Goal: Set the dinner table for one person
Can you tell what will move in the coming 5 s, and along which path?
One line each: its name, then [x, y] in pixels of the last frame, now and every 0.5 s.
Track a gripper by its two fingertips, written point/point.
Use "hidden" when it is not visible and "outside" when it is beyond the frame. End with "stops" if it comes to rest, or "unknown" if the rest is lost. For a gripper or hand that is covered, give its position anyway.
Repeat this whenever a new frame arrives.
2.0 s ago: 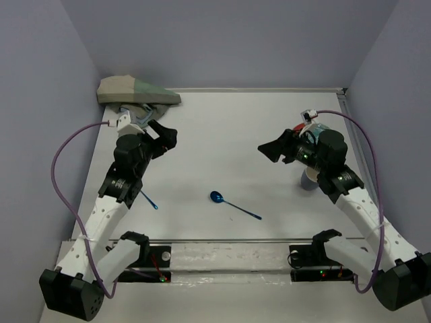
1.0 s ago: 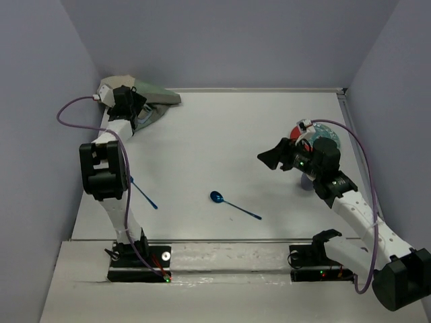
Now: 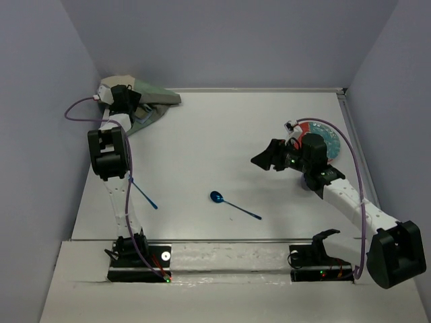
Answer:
beige and green cloth placemat: [137, 102] [137, 102] [153, 107] [193, 122] [207, 77] [217, 114] [216, 126] stops
robot's left gripper: [132, 105]/[137, 93] [132, 97]/[134, 93] [142, 92]/[142, 92] [200, 86]/[200, 86] [207, 28]/[207, 28] [209, 81]/[211, 79] [183, 139]/[199, 130] [155, 161]/[162, 151] [161, 150]/[165, 145] [168, 144]/[168, 144] [160, 139]/[160, 139]
robot's right gripper: [251, 160]/[260, 159] [249, 160]/[259, 159] [244, 148]/[255, 148] [242, 118]/[258, 120] [245, 110]/[262, 111] [252, 121]/[270, 119] [258, 146]/[271, 146] [259, 152]/[269, 152] [257, 151]/[266, 152] [256, 152]/[266, 153] [260, 155]/[271, 157]

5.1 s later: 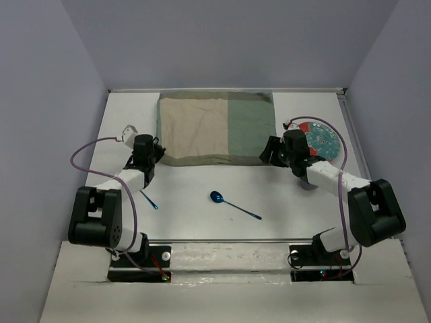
beige and green cloth placemat: [216, 129] [216, 130] [216, 130] [216, 130] [215, 133] [217, 142] [219, 147] stops
robot's left gripper: [160, 146]/[160, 146] [148, 165]/[156, 154] [151, 172]/[158, 162] [156, 164]/[157, 163] [152, 159]/[152, 159] [150, 173]/[150, 173] [152, 177]/[152, 177] [147, 187]/[156, 174] [141, 159]/[154, 146] [156, 136]/[165, 123] [167, 118]/[176, 106]
robot's right gripper: [261, 156]/[272, 158] [271, 157]/[282, 160] [273, 159]/[282, 161] [277, 161]/[277, 161] [278, 160]/[278, 160] [282, 171]/[282, 171] [284, 179]/[284, 179] [284, 179]/[290, 182] [280, 149]/[280, 149] [268, 115]/[275, 117] [276, 109]/[279, 109]

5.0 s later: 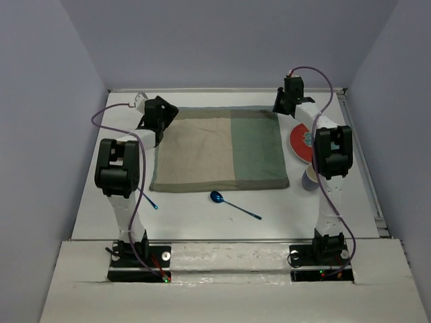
robot's left gripper: [167, 119]/[176, 107] [166, 121]/[175, 110] [165, 123]/[175, 111] [165, 123]/[175, 111] [165, 123]/[174, 111] [165, 123]/[175, 112] [164, 125]/[174, 113] [161, 122]/[174, 109] [173, 90]/[191, 82] [164, 131]/[186, 136] [162, 143]/[185, 151]
robot's right gripper: [275, 109]/[279, 110] [277, 109]/[277, 109] [271, 113]/[277, 116] [271, 112]/[276, 114] [271, 113]/[271, 113] [274, 109]/[274, 109] [278, 108]/[278, 108] [273, 99]/[283, 104] [318, 99]/[325, 106] [344, 138]/[346, 149] [333, 157]/[333, 166]

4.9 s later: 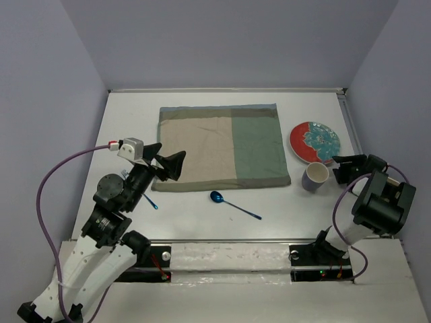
red and teal plate: [315, 143] [316, 139] [304, 132] [251, 134] [217, 135] [218, 145] [220, 150] stops
purple-grey mug: [315, 176] [315, 176] [315, 176] [315, 176] [315, 176] [315, 176] [315, 176] [315, 176] [315, 176] [315, 176] [303, 151]
robot's left gripper: [162, 143]/[185, 150] [163, 144]/[185, 152] [163, 143]/[186, 150] [160, 142]/[184, 147] [158, 142]/[182, 146] [157, 142]/[181, 145] [156, 141]/[180, 145] [152, 142]/[176, 146] stops
robot's right gripper: [334, 157]/[334, 168] [326, 153]/[326, 155] [331, 134]/[331, 134] [263, 114]/[263, 114] [235, 134]/[235, 134] [236, 146]/[236, 146] [232, 145]/[241, 151] [246, 141]/[259, 146] [300, 148]/[312, 153] [307, 168]/[310, 169] [308, 140]/[308, 140]

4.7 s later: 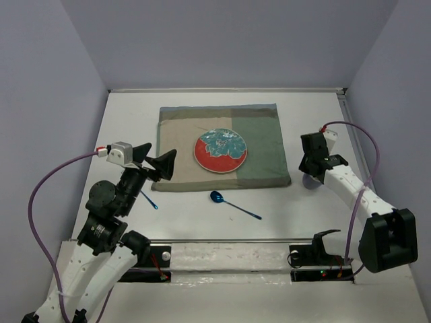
purple-grey mug: [315, 175] [292, 131] [276, 111] [268, 112] hidden [265, 112] stops
blue spoon: [234, 205] [234, 205] [234, 205] [234, 205] [234, 205] [234, 205] [234, 205] [232, 205] [229, 193] [243, 167] [259, 149]
robot's left gripper: [152, 143]/[175, 149] [154, 142]/[177, 148] [154, 142]/[177, 147] [154, 142]/[178, 147] [151, 142]/[176, 145] [137, 143]/[162, 141] [138, 142]/[163, 141] [140, 142]/[165, 141] stops
robot's right gripper: [309, 167]/[309, 167] [292, 113]/[292, 113] [264, 106]/[264, 106] [258, 109]/[258, 109] [246, 101]/[262, 98] [215, 172]/[226, 164] [232, 208]/[242, 200] [232, 206]/[232, 205] [228, 206]/[228, 206] [253, 149]/[253, 149] [261, 149]/[261, 149]

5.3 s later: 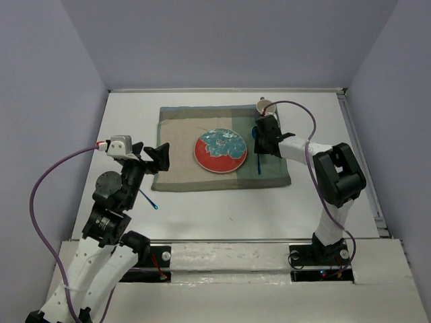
blue fork: [139, 189] [139, 189] [139, 189] [139, 189] [139, 189] [140, 188] [140, 179] [138, 169] [169, 151] [178, 153] [182, 158]
robot's left gripper: [143, 142]/[168, 142] [138, 142]/[163, 139] [136, 160]/[156, 148] [133, 185]/[145, 170] [132, 193]/[140, 182] [135, 187]/[137, 183] [136, 183]/[136, 183] [132, 161]/[132, 161] [166, 146]/[166, 146] [178, 150]/[178, 150] [182, 149]/[182, 149]
robot's right gripper: [259, 148]/[259, 148] [254, 146]/[264, 147] [243, 146]/[254, 145] [247, 151]/[257, 150] [247, 150]/[258, 149] [246, 151]/[256, 150] [249, 149]/[259, 148] [255, 145]/[265, 144] [262, 146]/[273, 146] stops

